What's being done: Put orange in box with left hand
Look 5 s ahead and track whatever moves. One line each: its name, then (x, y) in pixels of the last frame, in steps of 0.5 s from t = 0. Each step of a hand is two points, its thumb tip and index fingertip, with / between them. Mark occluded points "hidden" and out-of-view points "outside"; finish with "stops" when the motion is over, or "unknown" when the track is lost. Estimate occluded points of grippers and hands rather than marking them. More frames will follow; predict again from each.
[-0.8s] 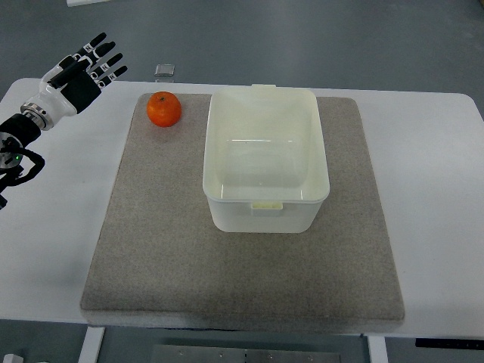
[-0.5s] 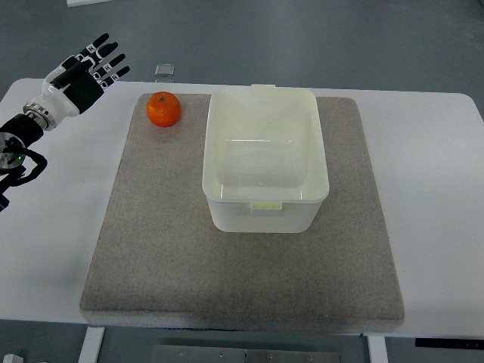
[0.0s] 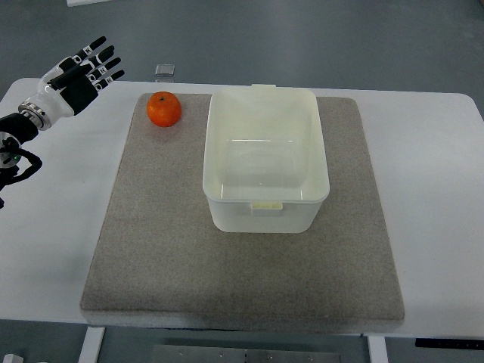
orange: (164, 109) (164, 109) (163, 109) (163, 110) (163, 111) (171, 90) (182, 65) (205, 81) (236, 118) (266, 150) (282, 158)
black and white robot hand: (113, 51)/(104, 38) (148, 93)/(143, 48) (157, 120)/(167, 67) (161, 125)/(171, 80) (165, 131)/(176, 94) (173, 112)/(189, 75) (181, 89)/(204, 49) (201, 106)/(230, 68) (228, 143)/(261, 110) (243, 164)/(288, 123) (218, 116)/(250, 70)

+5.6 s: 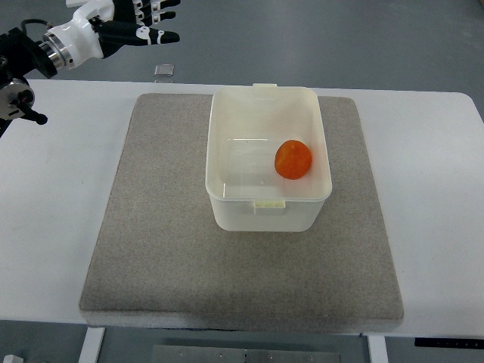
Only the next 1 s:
black and white robot hand: (179, 38)/(174, 0) (143, 42)/(139, 17) (113, 45)/(111, 31)

